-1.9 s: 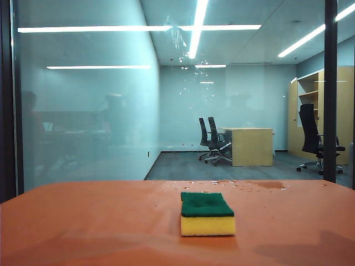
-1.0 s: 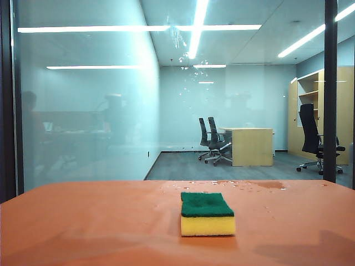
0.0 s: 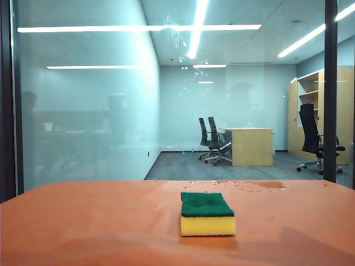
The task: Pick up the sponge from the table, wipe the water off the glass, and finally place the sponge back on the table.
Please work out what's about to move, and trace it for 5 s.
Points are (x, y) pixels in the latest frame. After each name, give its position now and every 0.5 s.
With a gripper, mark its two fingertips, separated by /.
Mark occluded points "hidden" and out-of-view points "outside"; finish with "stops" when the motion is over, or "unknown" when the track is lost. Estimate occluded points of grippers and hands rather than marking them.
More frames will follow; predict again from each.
green and yellow sponge: (207, 214) (207, 214) (207, 214) (207, 214) (207, 214) (207, 214) (206, 214) (199, 210) (194, 198) (198, 166) (205, 122)
robot's left gripper: outside outside outside outside/(2, 95) stops
robot's right gripper: outside (354, 54)/outside (288, 96)/(319, 123) (241, 137)/(270, 165) (207, 162)/(237, 187) (204, 188)/(234, 210) (194, 198)/(220, 218) (203, 209)/(205, 211) (195, 190)/(196, 191) (199, 159)/(200, 160) (206, 111)/(207, 112)

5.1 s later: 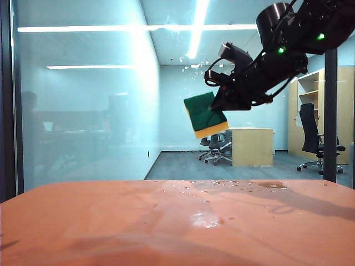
green and yellow sponge: (206, 115) (216, 80) (219, 59) (213, 51) (209, 66) (207, 94) (219, 112) (211, 106) (195, 87) (186, 57) (182, 64)
robot's right gripper: (207, 107)/(208, 107) (217, 72)/(218, 72) (221, 51)/(222, 51) (214, 44)/(215, 44) (210, 60)/(211, 60) (210, 92)/(210, 92) (222, 111)/(223, 111) (210, 109)/(211, 109) (196, 79)/(197, 79) (186, 49)/(187, 49) (181, 58)/(182, 58)

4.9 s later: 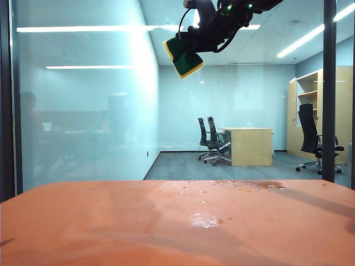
green and yellow sponge: (183, 57) (178, 103) (189, 121) (192, 97) (194, 49) (195, 42) (194, 49) (208, 39) (243, 18) (281, 12) (299, 41)
robot's right gripper: (183, 53)/(184, 53) (181, 98)/(182, 98) (190, 115)/(191, 115) (192, 97)/(193, 97) (195, 39)/(196, 39) (195, 31)/(196, 31) (190, 42)/(191, 42) (205, 30)/(206, 30) (243, 9)/(244, 9) (282, 1)/(283, 1) (302, 16)/(303, 16)

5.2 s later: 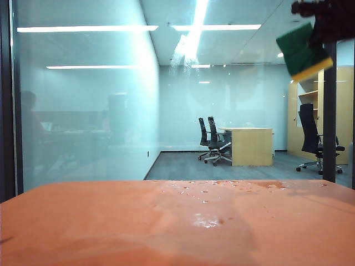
green and yellow sponge: (305, 53) (303, 112) (288, 138) (254, 174) (243, 190) (237, 206) (232, 216) stops
robot's right gripper: (304, 41)/(306, 41) (305, 100)/(307, 101) (291, 126)/(292, 127) (251, 162)/(252, 163) (245, 177)/(247, 179) (236, 170)/(248, 184) (243, 147)/(244, 148) (301, 110)/(301, 111) outside outside outside

